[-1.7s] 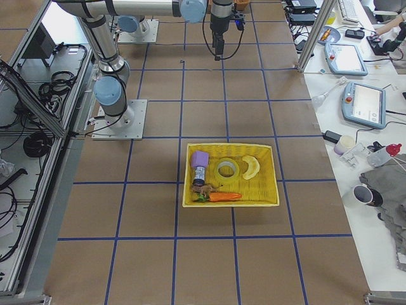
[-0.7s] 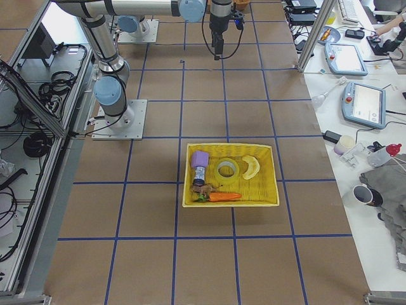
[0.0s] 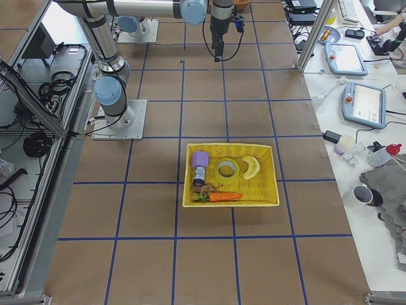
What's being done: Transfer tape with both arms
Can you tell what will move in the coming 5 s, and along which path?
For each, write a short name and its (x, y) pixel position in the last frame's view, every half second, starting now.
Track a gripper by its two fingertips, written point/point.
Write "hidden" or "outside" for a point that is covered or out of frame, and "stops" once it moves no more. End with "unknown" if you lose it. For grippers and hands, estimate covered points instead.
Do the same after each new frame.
yellow tape roll: (226, 170) (226, 170) (226, 170) (226, 170) (226, 170) (226, 170) (226, 170) (228, 165) (231, 151) (235, 137) (238, 103)
left gripper: (218, 62)/(218, 57) (218, 62)/(218, 57) (219, 62)/(219, 58) (226, 78)/(226, 73) (233, 114)/(233, 108) (237, 161)/(237, 154) (233, 173)/(234, 167) (230, 169)/(231, 163) (233, 151)/(234, 146) (235, 133)/(236, 128) (238, 97)/(239, 93)

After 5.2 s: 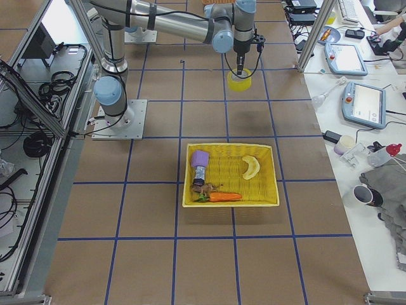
yellow tape roll: (239, 80) (238, 71) (237, 65) (235, 65) (234, 66) (234, 66) (235, 67) (236, 60) (238, 41) (240, 22) hidden
left gripper: (240, 74)/(240, 71) (239, 66)/(239, 63) (238, 61)/(238, 58) (239, 62)/(240, 58) (241, 63)/(241, 59) (238, 63)/(238, 59) (232, 64)/(233, 60) (228, 63)/(228, 59) (227, 60)/(227, 56) (225, 57)/(225, 53) (224, 56)/(224, 51)
right gripper: outside outside outside outside outside outside outside (235, 56)/(235, 53) (238, 37)/(238, 34) (240, 19)/(240, 17) outside

